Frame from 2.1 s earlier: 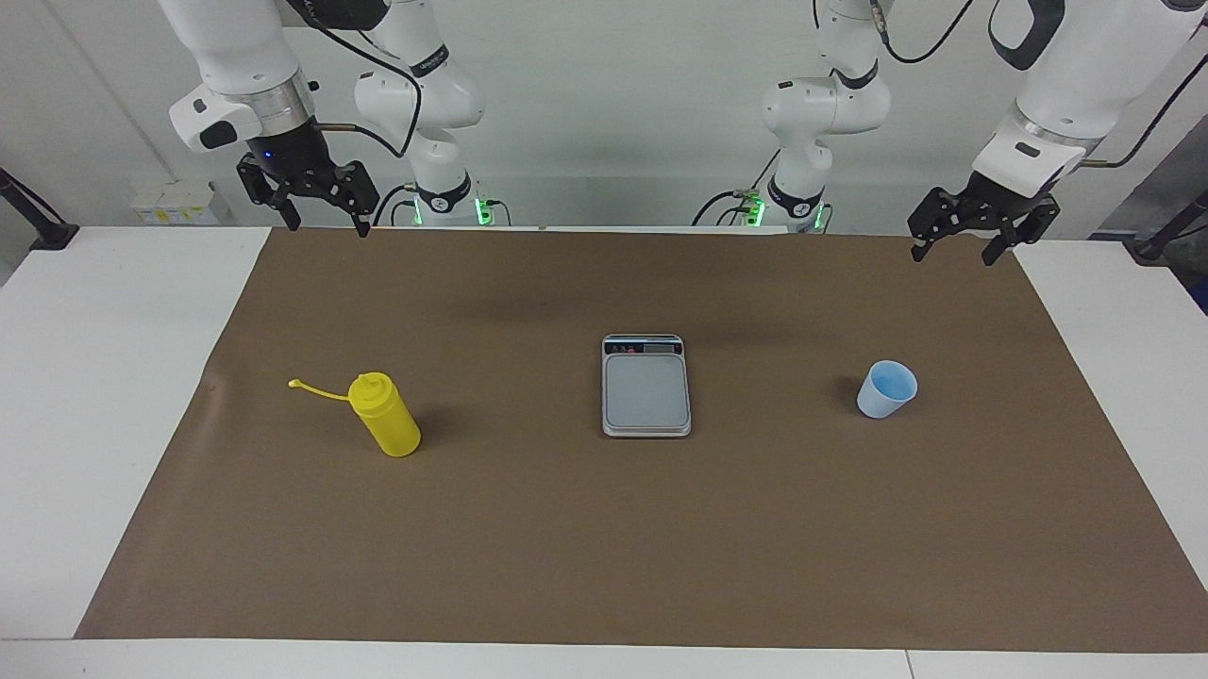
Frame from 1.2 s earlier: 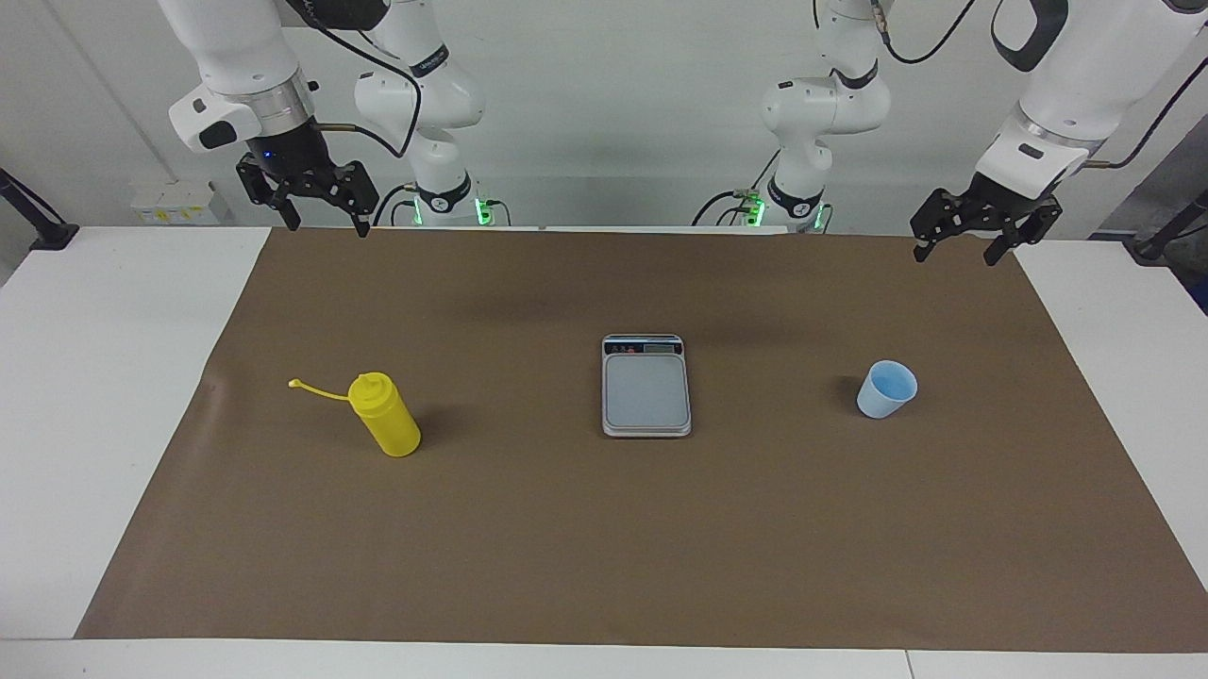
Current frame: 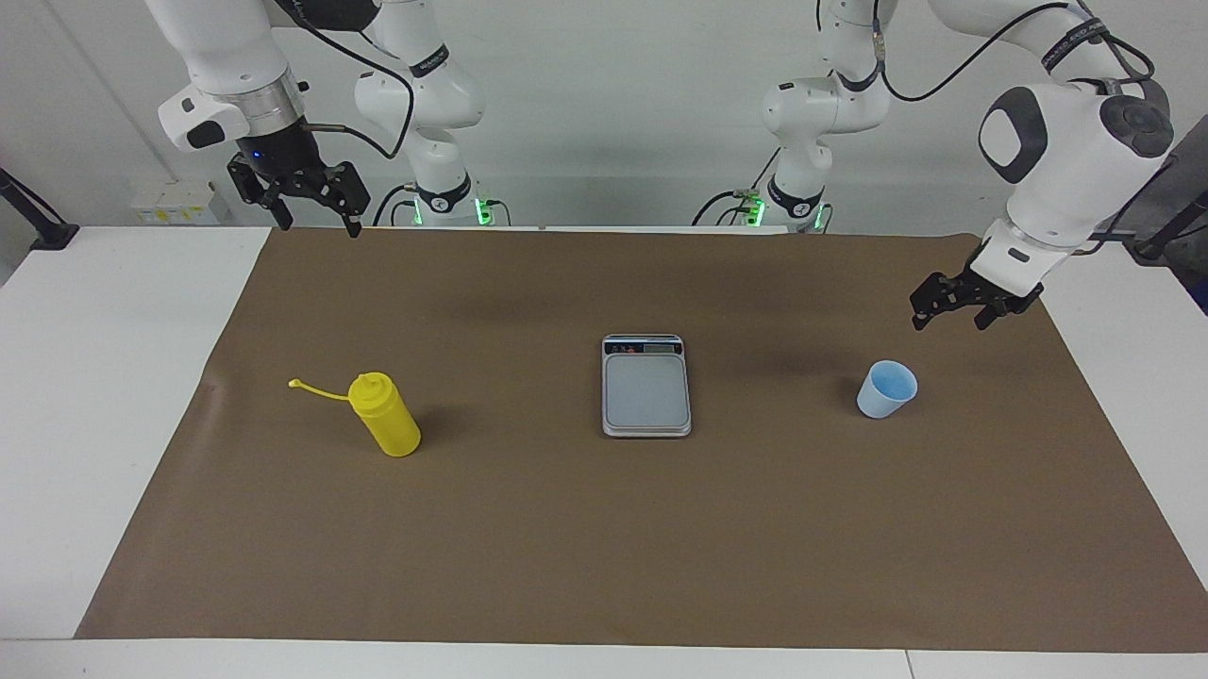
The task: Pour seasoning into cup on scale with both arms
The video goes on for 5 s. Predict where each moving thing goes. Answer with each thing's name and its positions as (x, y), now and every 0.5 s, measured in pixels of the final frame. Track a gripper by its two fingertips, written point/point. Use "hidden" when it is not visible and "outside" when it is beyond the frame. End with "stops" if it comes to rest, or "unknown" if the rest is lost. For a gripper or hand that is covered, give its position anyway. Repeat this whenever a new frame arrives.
light blue cup: (887, 389) (887, 389) (887, 389) (887, 389) (887, 389) (883, 385) (880, 376) (876, 366) (768, 366) (663, 366) (652, 369)
robot's left gripper: (922, 325)/(980, 325) (912, 343)/(967, 342) (928, 362)/(979, 356) (901, 376)/(947, 366) (880, 383)/(924, 372) (892, 384)/(910, 379) (916, 371)/(918, 371) (899, 366)/(902, 366) (788, 364)/(790, 364) (683, 363)/(685, 363) (669, 367)/(671, 366)

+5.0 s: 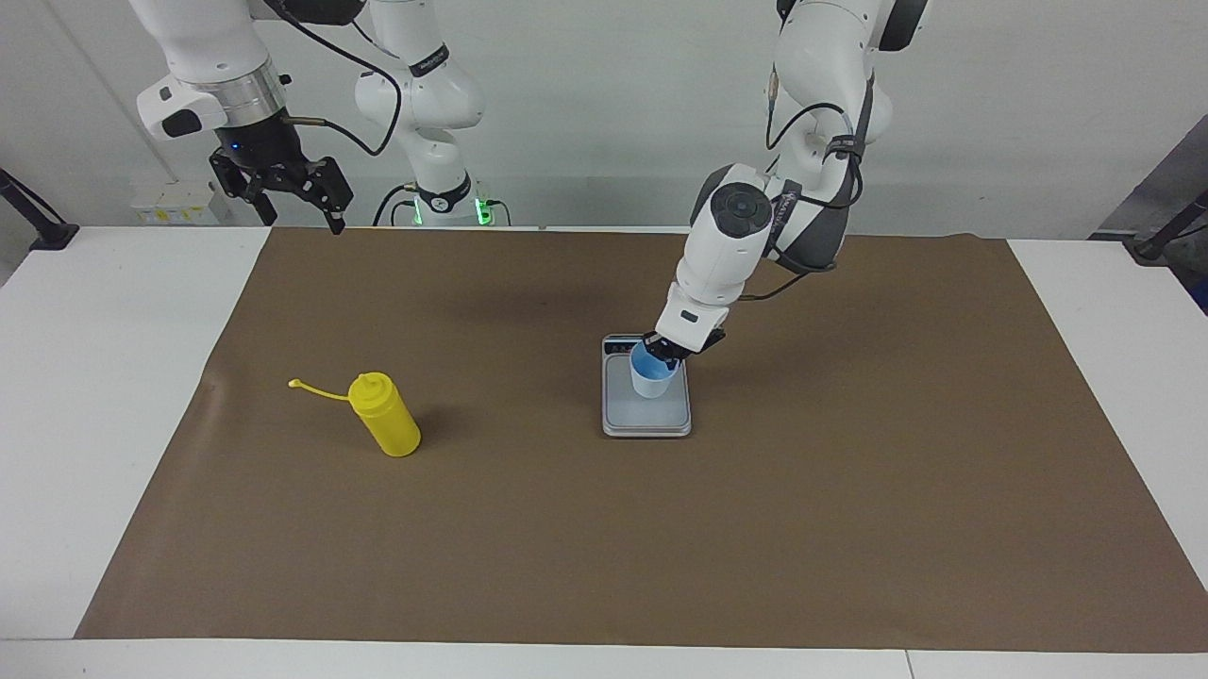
robot's left gripper: (670, 367)/(672, 367) (671, 367)/(673, 367) (659, 363)/(661, 362) (663, 365)/(666, 364) (658, 363)/(699, 354) (708, 327)/(762, 317) (765, 282)/(824, 277) (814, 274)/(875, 273) (880, 261)/(944, 265) (917, 216)/(987, 221) (917, 226)/(986, 232)
robot's right gripper: (273, 221)/(337, 229) (272, 221)/(336, 230) (260, 220)/(322, 231) (256, 220)/(318, 231) (257, 220)/(319, 231) (258, 221)/(320, 231) (258, 221)/(320, 231) (259, 222)/(321, 232) (244, 229)/(309, 232) (230, 249)/(295, 238) (239, 283)/(299, 258)

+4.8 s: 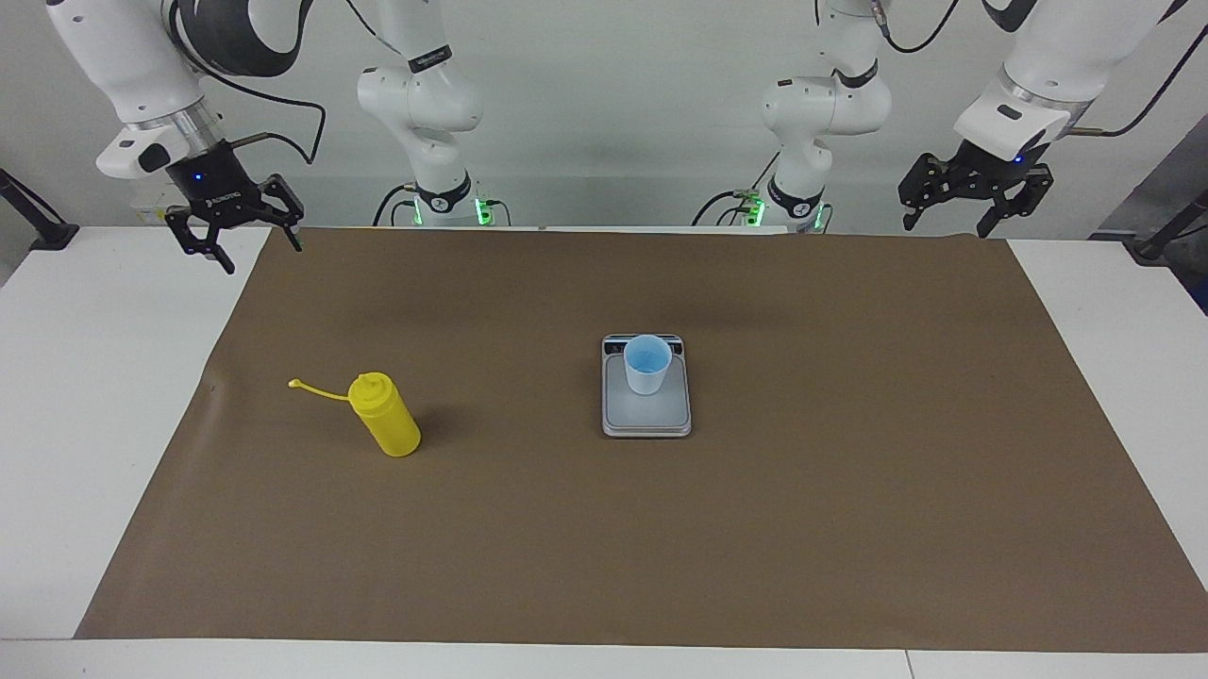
robot's right gripper: (235, 272)/(297, 251) (262, 298)/(318, 269) (283, 316)/(335, 283) (290, 342)/(337, 308) (322, 367)/(364, 330) (354, 402)/(394, 366) (353, 424)/(398, 387) (349, 439)/(395, 402) (377, 445)/(421, 407) (375, 449)/(421, 410) (383, 452)/(429, 414)

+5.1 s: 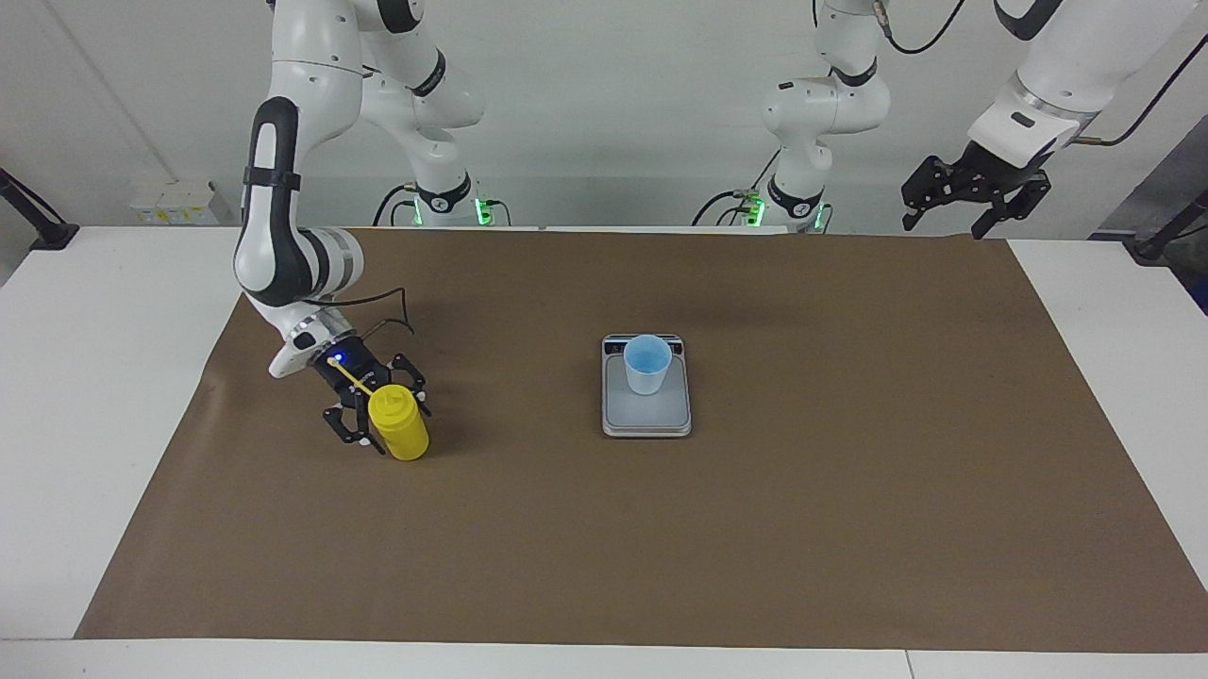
yellow squeeze bottle: (396, 421) (396, 418) (409, 406) (428, 392) (468, 379) (508, 357) (535, 350) (549, 356) (568, 368) stops
robot's right gripper: (387, 453)/(430, 417) (398, 449)/(425, 429) (422, 435)/(448, 416) (424, 424)/(450, 404) (470, 409)/(493, 389) (512, 388)/(527, 369) (539, 377)/(545, 361) (557, 385)/(553, 370) (579, 393)/(568, 379) stops

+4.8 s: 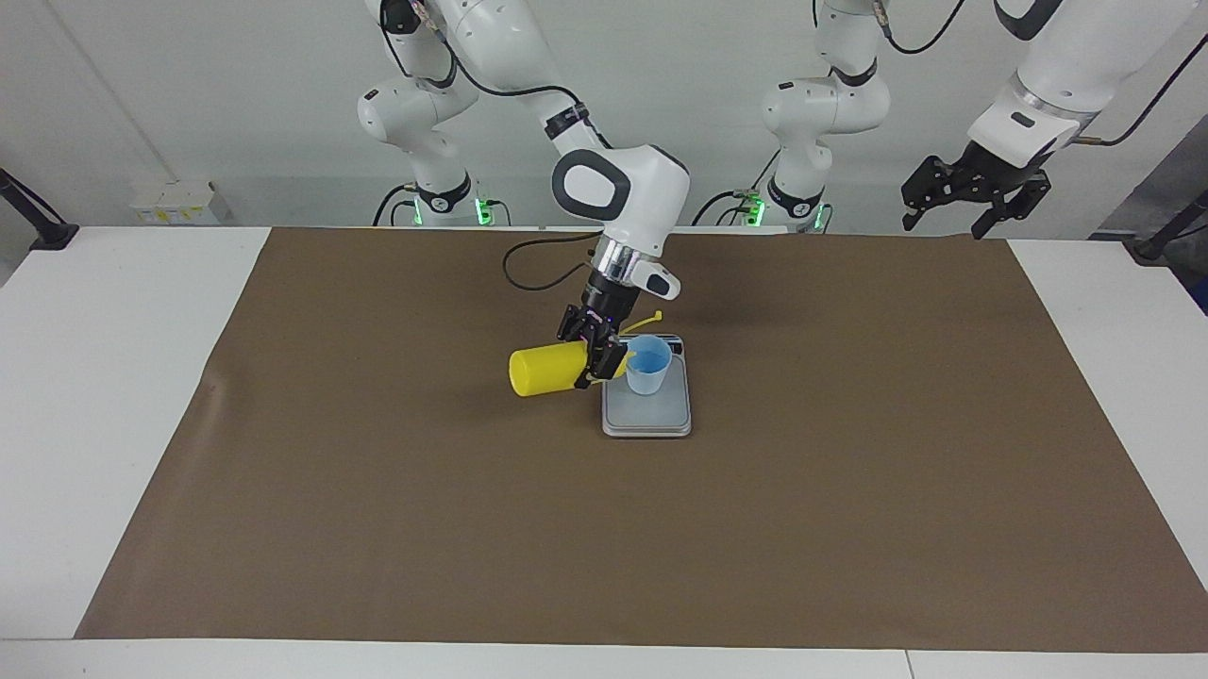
yellow squeeze bottle: (572, 366) (570, 366) (570, 366) (571, 363) (573, 350) (559, 340) (546, 335) (524, 339) (489, 349) (446, 365) (431, 375)
robot's right gripper: (579, 392)/(566, 377) (578, 392)/(565, 378) (578, 392)/(565, 378) (579, 389)/(565, 375) (582, 377)/(570, 364) (563, 368)/(558, 353) (554, 362)/(557, 345) (534, 365)/(544, 345) (502, 376)/(517, 353) (453, 394)/(469, 371) (442, 402)/(460, 380)

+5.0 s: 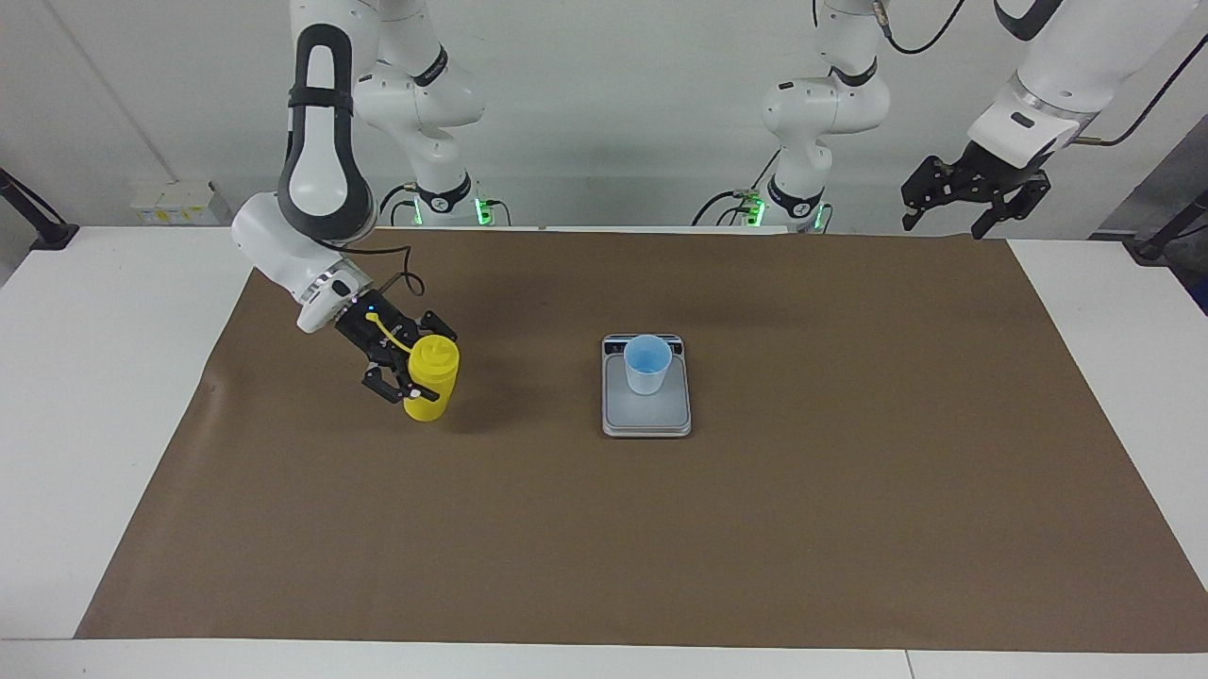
yellow squeeze bottle: (430, 375) (411, 377) (401, 373) (393, 370) (391, 381) (388, 379) (384, 372) stops
robot's right gripper: (440, 402)/(458, 381) (417, 403)/(438, 383) (407, 397)/(428, 378) (401, 393)/(422, 375) (384, 396)/(421, 366) (374, 395)/(415, 362) (369, 385)/(401, 352) (354, 378)/(380, 345) (320, 374)/(344, 340) (287, 361)/(316, 324) (280, 341)/(316, 300)

